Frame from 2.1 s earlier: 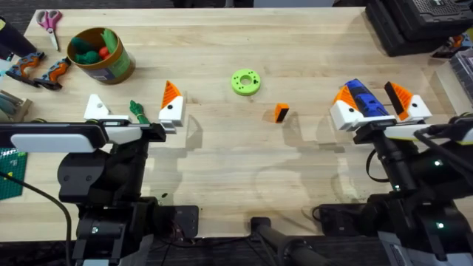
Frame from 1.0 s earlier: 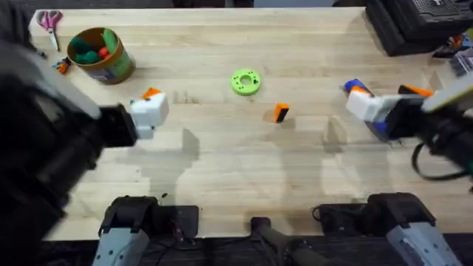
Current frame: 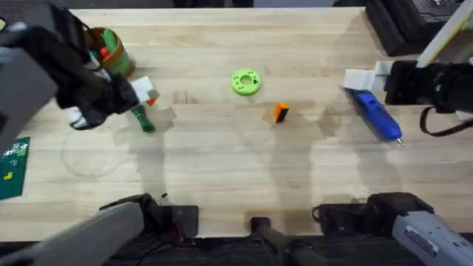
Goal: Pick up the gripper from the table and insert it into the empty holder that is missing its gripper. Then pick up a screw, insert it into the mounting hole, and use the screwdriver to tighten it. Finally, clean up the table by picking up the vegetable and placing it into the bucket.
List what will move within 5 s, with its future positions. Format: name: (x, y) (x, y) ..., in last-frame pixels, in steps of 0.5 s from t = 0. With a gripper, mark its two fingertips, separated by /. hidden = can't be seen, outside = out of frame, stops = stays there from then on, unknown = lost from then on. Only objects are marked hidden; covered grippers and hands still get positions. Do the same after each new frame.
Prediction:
left gripper: (109, 108)/(153, 102) (120, 119)/(161, 107) (136, 116)/(155, 109) (127, 103)/(165, 93) (122, 88)/(178, 79) (119, 73)/(191, 66) (145, 92)/(205, 96) (150, 92)/(213, 106) (174, 93)/(231, 129) (183, 98)/(236, 139) (182, 97)/(236, 139)

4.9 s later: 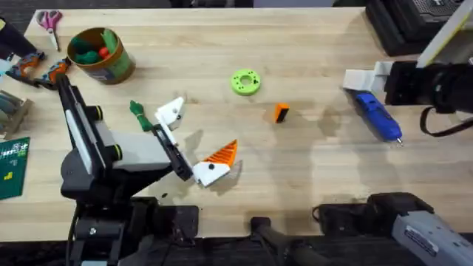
orange gripper finger with black pad: (282, 113) (282, 113) (282, 113) (282, 113) (282, 113) (282, 113) (280, 113) (279, 114) (259, 107) (234, 98) (224, 112)
right gripper: (347, 83)/(391, 83) (329, 85)/(373, 85) (276, 92)/(317, 91) (265, 105)/(303, 103) (262, 112)/(296, 109) (265, 113)/(295, 110) (269, 113)/(289, 111) (274, 114)/(283, 113) (256, 106)/(262, 107) (231, 96)/(237, 100) (226, 106)/(231, 111)

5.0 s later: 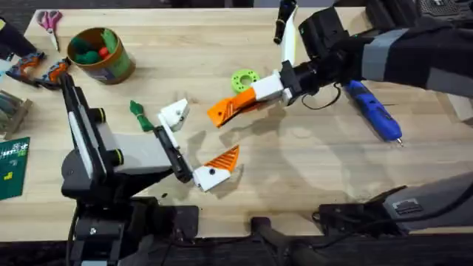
orange gripper finger with black pad: (224, 112) (223, 123) (225, 125) (227, 127) (221, 118) (209, 115) (204, 114) (201, 114) (199, 115) (194, 116) (188, 115)
right gripper: (226, 106)/(231, 111) (225, 117)/(230, 122) (227, 120)/(232, 125) (230, 123)/(234, 129) (222, 114)/(227, 121) (214, 109)/(219, 117) (209, 109)/(214, 116) (205, 109)/(210, 116) (202, 110)/(207, 117) (197, 110)/(202, 117) (187, 108)/(192, 116)

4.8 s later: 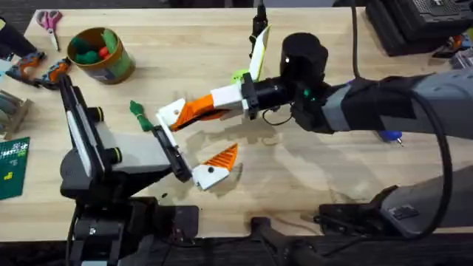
left gripper: (183, 98)/(237, 143) (183, 98)/(237, 143) (185, 99)/(238, 144) (184, 99)/(237, 143) (183, 98)/(237, 143) (184, 99)/(236, 143) (209, 108)/(239, 147) (217, 111)/(240, 149) stops
right gripper: (187, 108)/(192, 116) (186, 107)/(191, 115) (186, 106)/(191, 115) (185, 105)/(190, 114) (184, 104)/(189, 114) (185, 105)/(190, 114) (187, 103)/(198, 114) (200, 93)/(212, 106) (215, 82)/(227, 96) (227, 84)/(245, 87) (237, 87)/(258, 80)

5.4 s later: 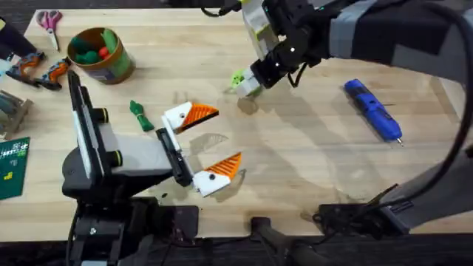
right gripper: (236, 92)/(256, 81) (240, 92)/(259, 80) (244, 93)/(261, 79) (245, 93)/(260, 80) (248, 89)/(258, 81) (252, 85)/(257, 81) (255, 78)/(259, 75) (256, 66)/(260, 63) (237, 70)/(241, 67) (214, 85)/(218, 82) (198, 99)/(202, 96)

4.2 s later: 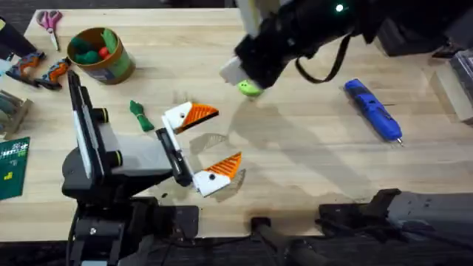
right gripper: (224, 77)/(228, 74) (208, 90)/(211, 87) (191, 104)/(195, 101) (175, 117)/(179, 115) stops

